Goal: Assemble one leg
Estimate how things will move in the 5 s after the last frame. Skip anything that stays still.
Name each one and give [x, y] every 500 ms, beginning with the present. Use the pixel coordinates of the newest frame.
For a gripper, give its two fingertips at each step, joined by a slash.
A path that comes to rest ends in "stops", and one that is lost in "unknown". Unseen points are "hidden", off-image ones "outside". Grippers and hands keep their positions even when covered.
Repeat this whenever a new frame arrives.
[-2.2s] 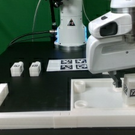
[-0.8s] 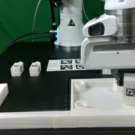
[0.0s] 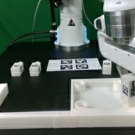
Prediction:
white table leg with tags: [130, 90] [134, 89] [133, 89] [133, 89] [132, 89] [132, 89] [132, 89] [132, 89] [132, 89] [131, 90] [131, 90]
gripper: [128, 83]/outside outside [134, 80]/outside [129, 81]/outside [125, 84]/outside [121, 86]/outside [126, 86]/outside [126, 87]/outside [126, 85]/outside [129, 85]/outside [126, 82]/outside

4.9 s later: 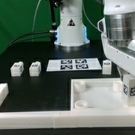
gripper: [127, 83]/outside [122, 83]/outside [118, 86]/outside [115, 89]/outside [119, 89]/outside [122, 88]/outside [122, 86]/outside [129, 84]/outside [133, 84]/outside [129, 82]/outside [123, 84]/outside

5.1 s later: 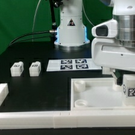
gripper: [123, 85]/outside [119, 89]/outside [121, 90]/outside [126, 89]/outside [125, 89]/outside [126, 87]/outside [132, 87]/outside [131, 85]/outside [126, 84]/outside [121, 85]/outside [119, 87]/outside

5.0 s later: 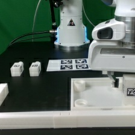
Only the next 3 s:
gripper: [119, 87]/outside [119, 88]/outside [126, 88]/outside [126, 88]/outside [127, 87]/outside [132, 86]/outside outside/[134, 92]

